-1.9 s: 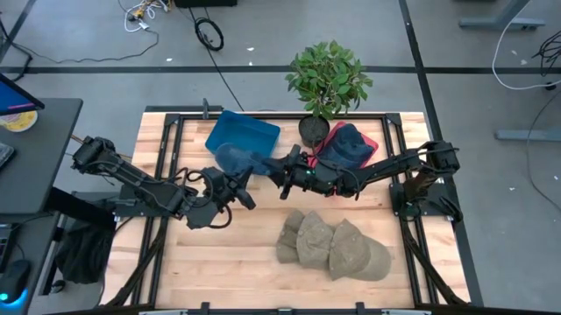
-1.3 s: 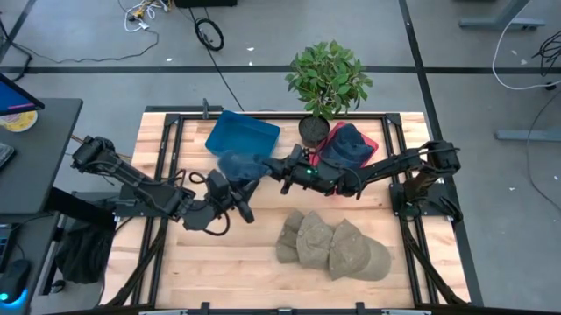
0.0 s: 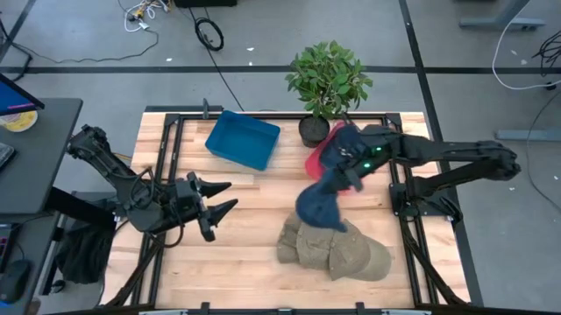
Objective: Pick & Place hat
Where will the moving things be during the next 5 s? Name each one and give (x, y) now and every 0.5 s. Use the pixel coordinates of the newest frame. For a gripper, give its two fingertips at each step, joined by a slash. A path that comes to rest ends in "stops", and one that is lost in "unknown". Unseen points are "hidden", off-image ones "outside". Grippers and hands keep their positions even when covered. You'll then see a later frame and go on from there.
blue denim cap: (323, 202) (347, 182) (345, 163) (343, 168) (342, 166) (334, 164) (319, 175) (307, 185) (298, 184) (295, 179) (294, 173)
robot's left gripper: (232, 184)/(237, 200) (232, 184)/(238, 200) (232, 185)/(238, 200) (234, 177)/(241, 191) (236, 169)/(245, 182) (243, 165)/(250, 167) (257, 168)/(259, 170) (263, 173)/(263, 173) (271, 186)/(270, 187) (272, 184)/(272, 185) (271, 181)/(271, 182)
robot's right gripper: (321, 192)/(321, 192) (346, 183)/(346, 183) (344, 168)/(344, 168) (345, 173)/(345, 173) (344, 171)/(344, 171) (340, 157)/(340, 157) (334, 164)/(334, 164) (322, 172)/(322, 172) (310, 174)/(310, 174) (308, 171)/(308, 171) (309, 170)/(306, 166)

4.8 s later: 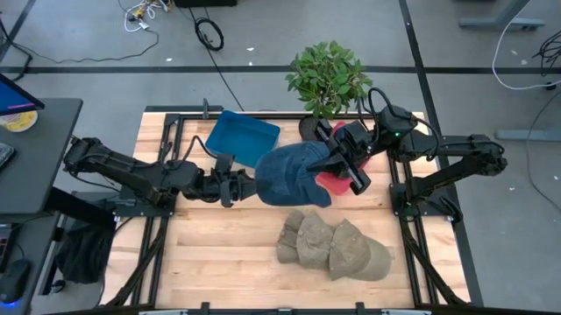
blue denim cap: (294, 175) (295, 169) (295, 163) (295, 162) (300, 165) (320, 167) (339, 169) (347, 171) (343, 167) (342, 160) (343, 157)
robot's left gripper: (271, 183)/(271, 183) (270, 184)/(270, 184) (266, 179)/(266, 179) (267, 176)/(267, 176) (268, 175)/(267, 179) (271, 176)/(270, 191) stops
robot's right gripper: (307, 169)/(307, 169) (320, 177)/(309, 168) (325, 181)/(309, 172) (323, 183)/(317, 180) (321, 180)/(319, 179) (341, 174)/(339, 173) (356, 180)/(356, 178) (346, 174)/(346, 172) (344, 167)/(344, 165) (347, 154)/(347, 153) (347, 152)/(347, 150)

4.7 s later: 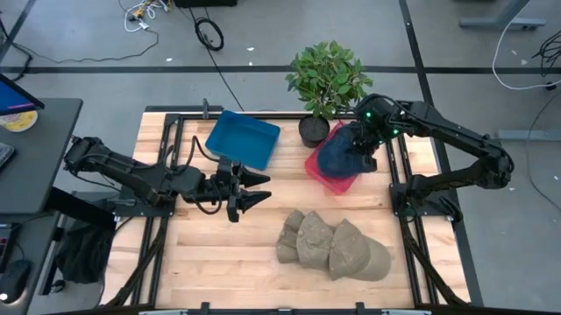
robot's right gripper: (347, 152)/(347, 151) (347, 151)/(347, 149) (343, 153)/(343, 151) (341, 156)/(341, 154) (337, 160)/(337, 158) (334, 169)/(334, 168) (335, 168)/(335, 167) (335, 154)/(335, 153) (338, 151)/(338, 150) (342, 154)/(344, 152) (340, 159)/(345, 155)

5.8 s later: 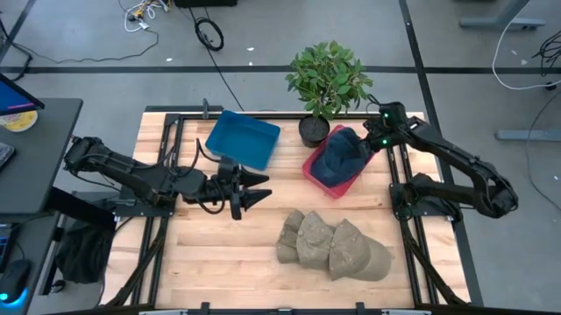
robot's left gripper: (269, 179)/(271, 192) (268, 183)/(271, 196) (261, 188)/(268, 199) (264, 191)/(273, 198) (274, 202)/(283, 208) (274, 202)/(283, 208) (274, 201)/(282, 208) (284, 211)/(290, 219) (289, 221)/(294, 228) (292, 233)/(293, 240) (295, 235)/(295, 239)
robot's right gripper: (348, 151)/(353, 146) (356, 148)/(358, 147) (375, 178)/(375, 178) (378, 173)/(379, 173) (363, 161)/(360, 159) (334, 206)/(334, 205) (334, 238)/(334, 238) (332, 239)/(332, 239) (328, 241)/(328, 241) stops

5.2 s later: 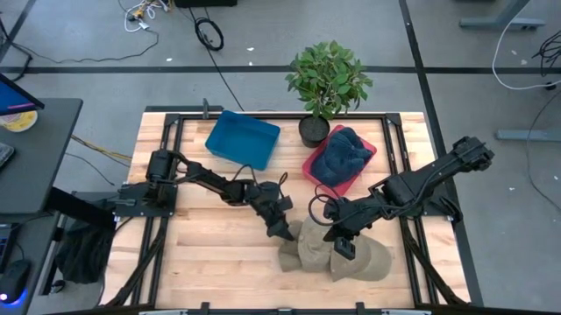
khaki cap: (299, 247) (299, 247) (299, 247) (299, 247) (299, 250) (299, 258) (294, 254) (287, 239) (281, 220) (276, 197) (272, 172)
robot's left gripper: (292, 236)/(292, 240) (288, 230)/(290, 235) (286, 236)/(289, 242) (284, 240)/(288, 245) (290, 245)/(290, 245) (288, 254)/(288, 254) (292, 238)/(292, 238) (287, 223)/(287, 223) (278, 207)/(278, 207) (267, 177)/(267, 177) (264, 149)/(264, 149)
robot's right gripper: (325, 241)/(325, 241) (325, 241)/(325, 241) (325, 239)/(325, 239) (324, 239)/(324, 239) (324, 238)/(324, 238) (325, 237)/(325, 237) (327, 235)/(327, 234) (325, 229)/(325, 229) (316, 226)/(317, 225) (311, 227)/(311, 226) (301, 224)/(301, 223)

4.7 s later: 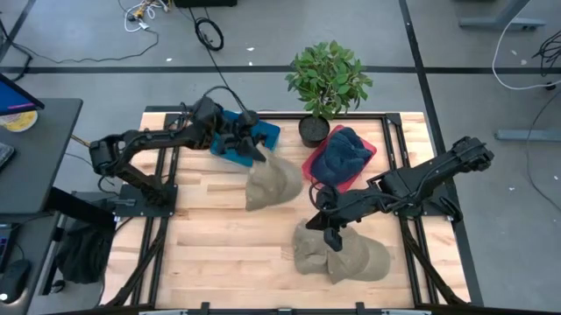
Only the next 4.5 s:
khaki cap: (273, 180) (271, 167) (266, 148) (261, 134) (253, 132) (249, 135) (247, 135) (246, 136) (248, 138) (249, 139)
robot's left gripper: (265, 161)/(265, 161) (262, 149)/(262, 149) (257, 134)/(257, 134) (248, 108)/(248, 108) (248, 117)/(248, 117) (230, 112)/(230, 112) (228, 110)/(228, 110) (235, 115)/(235, 115) (240, 118)/(240, 118) (244, 116)/(244, 116)
robot's right gripper: (307, 228)/(307, 226) (299, 220)/(299, 218) (293, 212)/(294, 211) (290, 201)/(291, 200) (287, 191)/(288, 190) (282, 166)/(282, 166) (278, 164)/(279, 163) (269, 171)/(270, 170) (269, 170)/(270, 169) (269, 166)/(270, 165)

